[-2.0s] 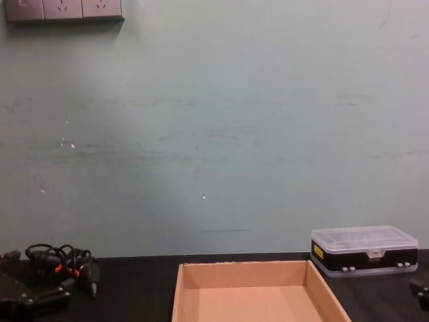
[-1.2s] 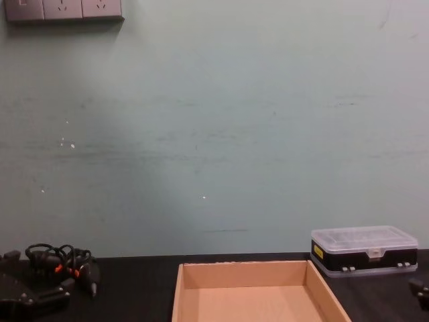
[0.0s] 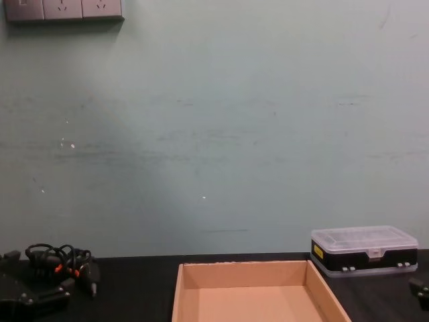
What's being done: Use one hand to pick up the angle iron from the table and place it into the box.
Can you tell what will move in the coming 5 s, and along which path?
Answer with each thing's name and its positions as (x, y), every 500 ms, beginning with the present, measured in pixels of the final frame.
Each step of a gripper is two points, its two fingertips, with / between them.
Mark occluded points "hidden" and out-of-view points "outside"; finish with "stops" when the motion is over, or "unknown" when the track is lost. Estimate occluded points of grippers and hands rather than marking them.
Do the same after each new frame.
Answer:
right gripper: (412, 286)/(428, 258) (412, 285)/(428, 258) (421, 275)/(428, 252) outside outside outside outside outside outside outside outside

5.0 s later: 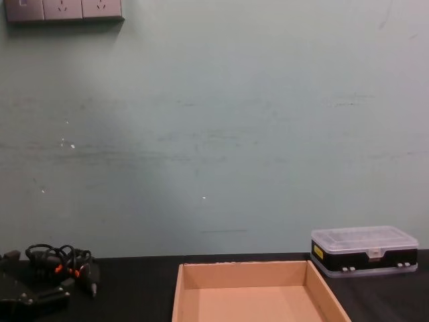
silver angle bracket: hidden hidden hidden (300, 270) (283, 254) (278, 262) (280, 282) (284, 288) (284, 313) stops
right gripper: outside outside outside (318, 284)/(322, 268) (293, 265)/(298, 256) (284, 270)/(289, 266) (282, 290)/(287, 285) (287, 297)/(291, 292) (278, 299)/(300, 290) (280, 279)/(305, 272) (302, 285)/(329, 264)

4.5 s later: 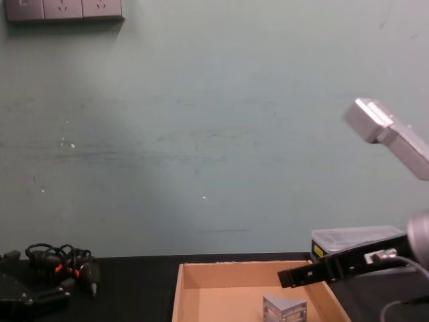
right gripper: (280, 279)/(305, 272) (302, 285)/(329, 264) (324, 292)/(353, 256) outside outside outside outside outside outside outside (269, 278)/(276, 272)

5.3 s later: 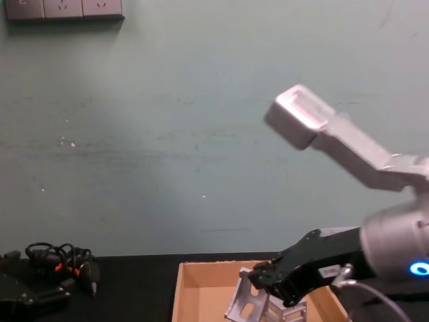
silver angle bracket: (248, 299) (238, 300) (243, 306) (248, 311) (252, 316) stops
right gripper: (250, 279)/(257, 273) (238, 280)/(245, 274) (238, 288)/(251, 274) (239, 295)/(257, 274) (240, 297)/(265, 268) (248, 281)/(281, 239) (275, 284)/(289, 229) (272, 306)/(276, 279) (260, 321)/(259, 321) outside outside

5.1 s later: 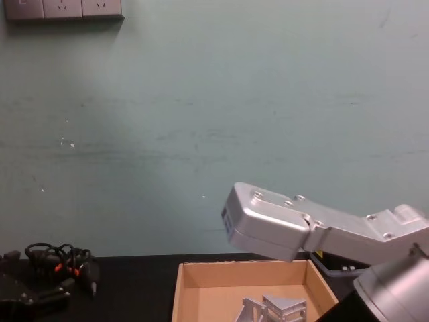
silver angle bracket: hidden hidden hidden hidden hidden (231, 250) (264, 239) (286, 241) (292, 261) (294, 273) (286, 294)
right gripper: outside outside outside outside (216, 308)/(222, 306) (227, 248)/(235, 240) (257, 235)/(264, 230) (277, 235)/(283, 233) (282, 256)/(288, 252) (283, 267)/(289, 264) (278, 272)/(294, 267)

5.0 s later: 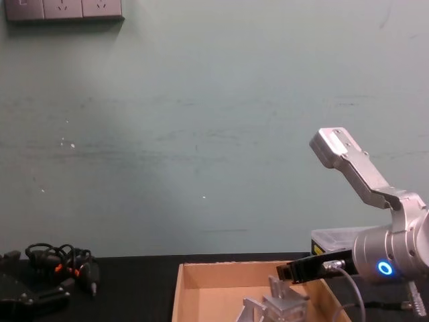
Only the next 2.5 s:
right gripper: (278, 272)/(294, 267) (271, 256)/(303, 244) (269, 242)/(315, 224) (285, 237)/(332, 214) (301, 232)/(349, 204) (313, 228)/(363, 197)

